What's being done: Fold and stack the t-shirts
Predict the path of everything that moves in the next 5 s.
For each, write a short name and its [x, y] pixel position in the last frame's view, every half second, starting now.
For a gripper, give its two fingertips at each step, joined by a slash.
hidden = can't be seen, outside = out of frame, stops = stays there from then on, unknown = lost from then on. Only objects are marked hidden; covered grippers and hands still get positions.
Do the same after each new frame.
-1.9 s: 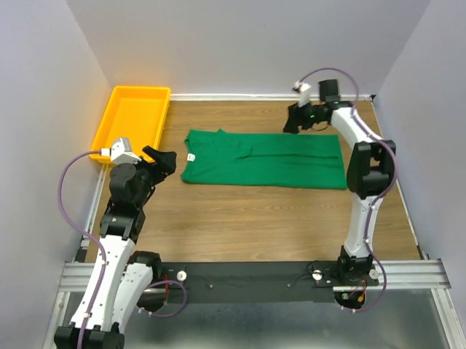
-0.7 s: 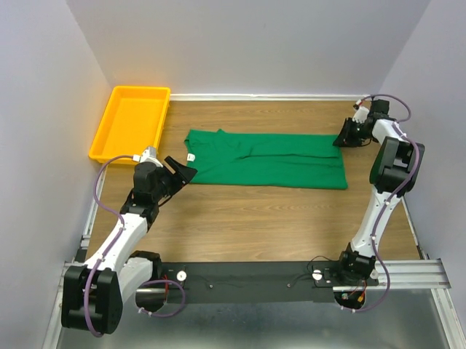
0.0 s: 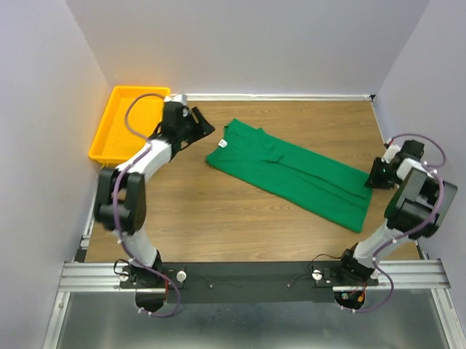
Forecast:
green t-shirt: [292, 174] [295, 175] [295, 175] [295, 175] [300, 168] [307, 165] [309, 165] [309, 165] [309, 165] [305, 164] [288, 158]
robot's left gripper: [203, 133]/[214, 128] [194, 127]/[212, 123] [184, 177]/[198, 172] [187, 183]/[200, 176] [193, 183]/[204, 176] [229, 161]/[240, 154] [239, 140]/[244, 136] [223, 136]/[223, 136] [232, 137]/[239, 133] [238, 134]/[238, 134] [205, 124]/[209, 121]
robot's right gripper: [365, 184]/[370, 186] [336, 157]/[354, 150] [262, 137]/[273, 134] [266, 137]/[271, 137] [271, 134]/[271, 134] [308, 134]/[325, 136] [314, 148]/[332, 147] [316, 144]/[334, 143] [314, 151]/[332, 150] [314, 151]/[332, 150] [311, 152]/[328, 149]

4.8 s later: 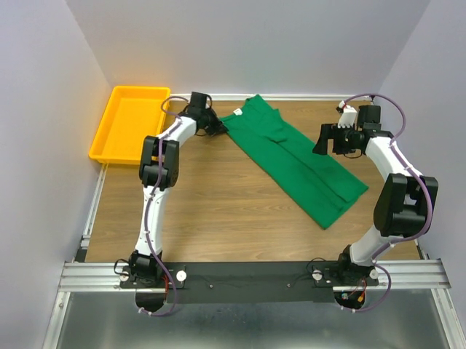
green t-shirt: [294, 160] [278, 155] [270, 153] [270, 153] [270, 154] [261, 170] [255, 178] stops
robot's left gripper: [226, 130]/[226, 130] [190, 121]/[200, 115] [136, 113]/[157, 105] [146, 143]/[166, 136] [154, 149]/[173, 143] [161, 149]/[179, 148] [176, 155]/[193, 159] [251, 249]/[261, 265] [240, 257]/[251, 273] [233, 253]/[246, 268] [213, 194]/[235, 195]
robot's right gripper: [314, 151]/[332, 150] [279, 180]/[289, 165] [271, 187]/[277, 177] [266, 196]/[272, 186] [270, 191]/[270, 191] [250, 205]/[250, 205] [251, 177]/[259, 159] [308, 226]/[304, 201] [312, 247]/[302, 223] [301, 241]/[292, 219] [280, 139]/[291, 138]

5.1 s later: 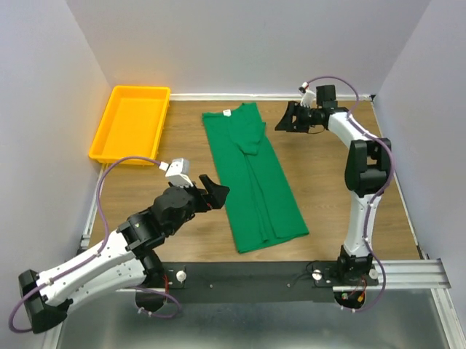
robot's right gripper: [275, 129]/[286, 131] [268, 122]/[275, 127] [263, 122]/[267, 126] [262, 127]/[262, 127] [262, 124]/[264, 125] [264, 124]/[264, 124] [264, 118]/[264, 118] [254, 119]/[254, 119] [246, 124]/[246, 124] [232, 132]/[235, 133] [265, 111]/[265, 111]

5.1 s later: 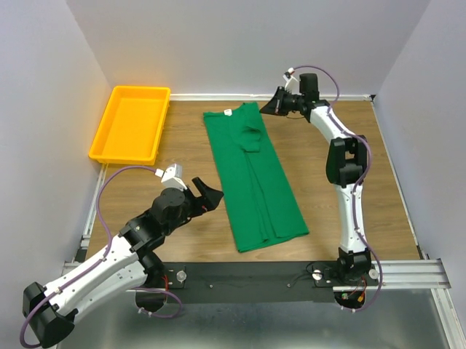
robot's left gripper: [203, 198]/[221, 193] [204, 200]/[222, 194] [204, 201]/[222, 195] [204, 201]/[222, 195] [204, 198]/[223, 192] [205, 198]/[223, 192] [218, 185]/[238, 187] [244, 246]/[257, 262] [247, 251]/[255, 261] [246, 245]/[252, 254] [248, 241]/[252, 245]
robot's right gripper: [260, 112]/[260, 112] [252, 130]/[252, 130] [251, 131]/[251, 131] [249, 124]/[249, 124] [248, 126]/[248, 126] [246, 124]/[247, 125] [258, 105]/[263, 98] [307, 218]/[303, 195] [310, 232]/[302, 208] [310, 234]/[302, 210] [310, 241]/[302, 218]

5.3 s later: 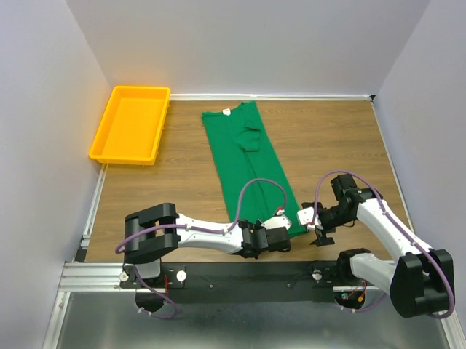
green t-shirt: [253, 177] [253, 177] [252, 177] [249, 166] [247, 157] [245, 151] stops
robot's left gripper: [251, 243]/[251, 243] [251, 243]/[251, 243] [250, 244]/[250, 244] [252, 231]/[252, 231] [236, 183]/[236, 183] [225, 157]/[225, 157] [226, 151]/[226, 151] [220, 145]/[227, 150] [208, 119]/[220, 126] [221, 187]/[232, 197] [226, 185]/[235, 193]
robot's right gripper: [310, 242]/[302, 219] [305, 236]/[298, 218] [295, 227]/[294, 225] [293, 216]/[293, 216] [278, 167]/[278, 167] [267, 143]/[267, 143] [267, 139]/[267, 139] [264, 140]/[266, 133] [276, 150]/[278, 135] [286, 188]/[281, 171] [284, 187]/[280, 171]

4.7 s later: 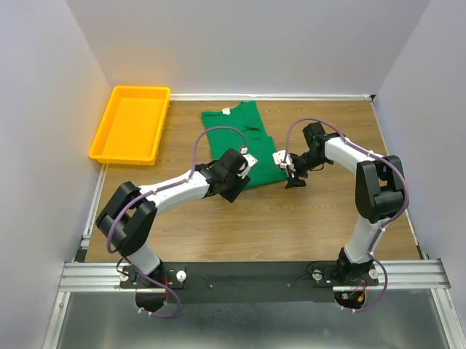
green t-shirt: [244, 149] [244, 149] [244, 149] [242, 147] [254, 168] [251, 158] [241, 138] [239, 137] [252, 182] [261, 212] [254, 191]
robot's left gripper: [224, 186]/[234, 195] [228, 186]/[235, 193] [232, 189]/[232, 189] [233, 189]/[233, 189] [244, 213]/[244, 213] [246, 192]/[246, 192] [225, 142]/[225, 142] [227, 151]/[227, 151] [257, 224]/[257, 224] [264, 265]/[264, 265] [249, 205]/[249, 205]
robot's right gripper: [285, 187]/[280, 171] [284, 187]/[280, 171] [281, 186]/[277, 171] [277, 174]/[277, 174] [289, 200]/[289, 200] [286, 175]/[286, 175] [268, 128]/[268, 128] [270, 143]/[270, 143] [294, 205]/[294, 205] [307, 230]/[307, 230] [285, 170]/[285, 170]

